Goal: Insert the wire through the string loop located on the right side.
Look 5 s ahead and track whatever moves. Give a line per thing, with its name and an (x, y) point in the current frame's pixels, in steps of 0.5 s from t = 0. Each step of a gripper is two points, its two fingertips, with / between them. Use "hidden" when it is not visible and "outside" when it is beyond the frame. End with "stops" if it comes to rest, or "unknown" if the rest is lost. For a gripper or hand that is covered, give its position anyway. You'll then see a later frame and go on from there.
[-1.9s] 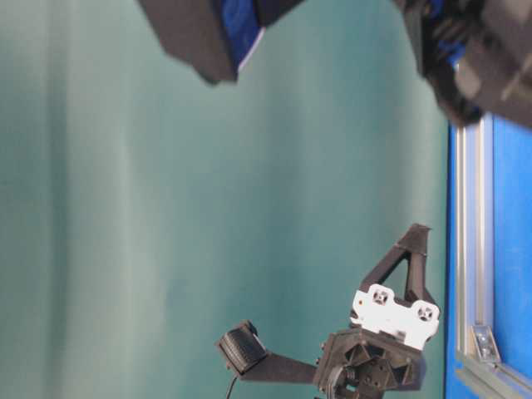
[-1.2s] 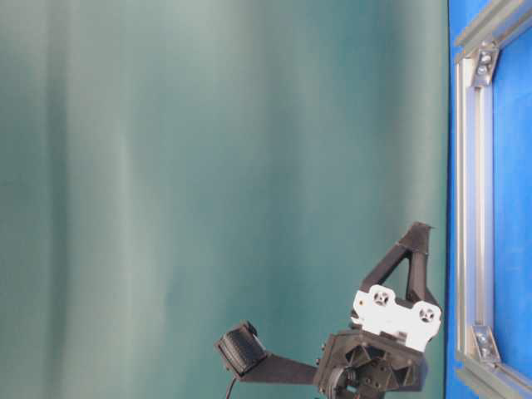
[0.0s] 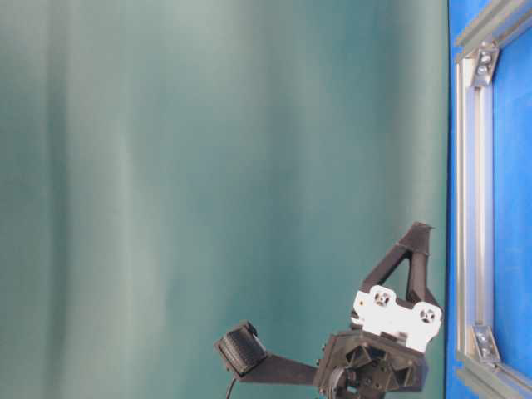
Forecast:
left gripper: (426, 225)/(422, 224) (426, 225)/(423, 224) (426, 225)/(423, 224) (426, 224)/(423, 224) (426, 224)/(423, 224) (426, 224)/(423, 223) (424, 219)/(420, 218) (424, 214)/(420, 214) outside outside outside

